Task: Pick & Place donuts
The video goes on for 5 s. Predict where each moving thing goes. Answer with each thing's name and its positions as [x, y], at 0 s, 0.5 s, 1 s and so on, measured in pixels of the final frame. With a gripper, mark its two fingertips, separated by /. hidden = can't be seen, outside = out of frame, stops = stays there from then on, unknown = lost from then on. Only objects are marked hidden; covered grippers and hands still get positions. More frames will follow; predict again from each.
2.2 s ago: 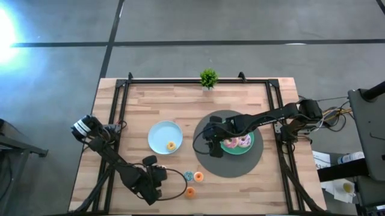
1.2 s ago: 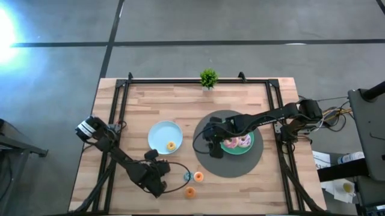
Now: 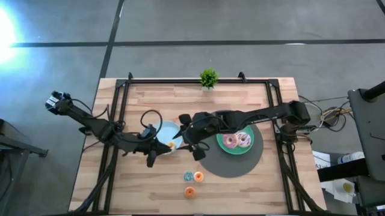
white sprinkled mini donut: [171, 147] [171, 145] [171, 145] [171, 145] [171, 144] [174, 139] hidden hidden hidden hidden hidden
robot's left gripper: [171, 148]/[171, 148] [169, 146]/[169, 146] [170, 145]/[170, 145] [170, 145]/[170, 145] [170, 142]/[170, 143] [160, 131]/[163, 135] [155, 130]/[159, 134] [150, 129]/[153, 133] stops
robot's right gripper: [177, 149]/[174, 140] [176, 150]/[173, 142] [175, 150]/[172, 141] [173, 149]/[171, 143] [172, 146]/[172, 144] [177, 137]/[177, 137] [172, 137]/[172, 137] [174, 133]/[174, 133] [177, 131]/[179, 126] [180, 130]/[181, 124] [191, 142]/[189, 136]

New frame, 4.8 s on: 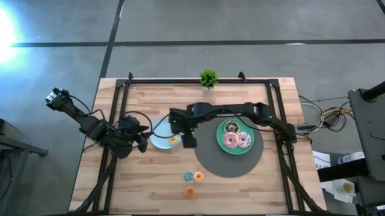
pink frosted mini donut: [199, 176] [199, 176] [199, 176] [197, 175] [196, 172] [195, 170] [191, 158] [181, 134] [173, 116] [171, 112] [170, 113]
robot's left gripper: [149, 128]/[152, 132] [151, 129]/[154, 134] [151, 129]/[155, 134] [152, 130]/[155, 134] [152, 130]/[156, 134] [152, 129]/[156, 133] [152, 129]/[156, 133] [152, 129]/[156, 133] [158, 127]/[162, 131] [164, 119]/[170, 123] [168, 117]/[173, 121]
robot's right gripper: [182, 138]/[181, 132] [210, 160]/[205, 155] [210, 179]/[204, 174] [205, 185]/[200, 181] [201, 179]/[197, 175] [198, 175]/[195, 172] [196, 171]/[195, 169] [179, 131]/[179, 131] [173, 111]/[173, 111] stops

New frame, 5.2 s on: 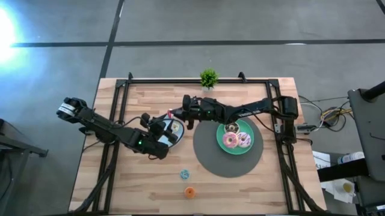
pink frosted mini donut: [170, 113] [170, 114] [170, 115] hidden hidden hidden hidden [165, 124] stops
robot's left gripper: [168, 115]/[173, 118] [170, 115]/[173, 117] [170, 118]/[170, 118] [161, 127]/[161, 127] [162, 124]/[162, 124] [163, 123]/[163, 124] [165, 123]/[166, 127] [176, 161]/[176, 166] [188, 179]/[186, 183] [186, 177]/[184, 183] [185, 171]/[185, 174]
robot's right gripper: [170, 112]/[170, 112] [170, 112]/[170, 113] [170, 115]/[172, 117] [178, 110]/[181, 110] [192, 103]/[195, 101] [195, 106]/[198, 105] [195, 108]/[199, 106] [203, 126]/[206, 123] [205, 131]/[208, 128] stops

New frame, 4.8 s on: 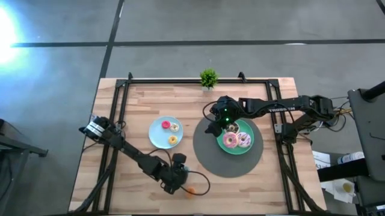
blue mini donut: [185, 170] hidden hidden hidden hidden [158, 130] stops
pink frosted mini donut: [189, 192] [189, 192] [189, 192] [189, 192] [189, 192] [189, 192] [189, 192] [189, 192] [189, 192] hidden [182, 172]
robot's left gripper: [187, 172]/[185, 178] [181, 166]/[181, 166] [164, 142]/[164, 142] [159, 129]/[159, 129] [159, 128]/[162, 131] [179, 141]/[180, 146] [190, 177]/[190, 183] [194, 189]/[193, 195] [190, 194]/[188, 200] [190, 188]/[190, 190] [184, 184]/[184, 184]
robot's right gripper: [205, 132]/[208, 129] [205, 132]/[208, 129] [205, 131]/[207, 128] [204, 131]/[207, 128] [204, 131]/[207, 128] [204, 131]/[207, 128] [205, 132]/[207, 128] [208, 134]/[210, 130] [208, 134]/[210, 130] [208, 134]/[211, 130] [204, 143]/[203, 136]

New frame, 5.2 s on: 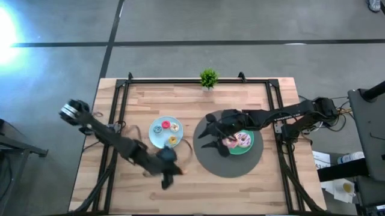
pink frosted mini donut: [182, 172] [183, 163] [183, 155] [184, 149] [184, 147] [185, 146] [185, 145] [179, 144] [171, 142] [161, 138] hidden
robot's left gripper: [183, 173]/[183, 173] [183, 145]/[183, 145] [183, 147]/[183, 147] [182, 147]/[182, 147] [184, 145]/[184, 145] [185, 143]/[185, 143] [185, 144]/[185, 144] [180, 137]/[182, 140] [156, 125]/[158, 129] [146, 116]/[148, 121] [143, 113]/[144, 118]
robot's right gripper: [201, 147]/[199, 139] [194, 152]/[191, 144] [190, 151]/[187, 143] [189, 148]/[187, 140] [190, 149]/[187, 141] [189, 150]/[187, 141] [188, 146]/[187, 142] [184, 144]/[184, 144] [170, 140]/[170, 139] [162, 138]/[162, 138] [165, 140]/[166, 139]

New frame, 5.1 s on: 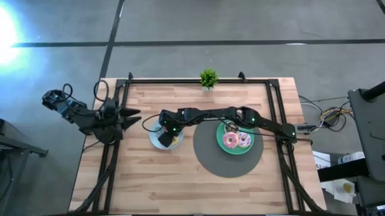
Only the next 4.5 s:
robot's left gripper: [142, 113]/[144, 118] [142, 113]/[144, 118] [145, 116]/[146, 121] [145, 113]/[147, 116] [155, 121]/[156, 126] [156, 124]/[156, 128] [154, 120]/[155, 123] stops
robot's right gripper: [165, 140]/[166, 138] [167, 138]/[169, 132] [181, 139]/[181, 135] [214, 125]/[215, 121] [242, 134]/[240, 132] [250, 136]/[249, 133] [245, 136]/[244, 133] [244, 136]/[243, 134] [244, 130]/[243, 128] [244, 130]/[243, 128]

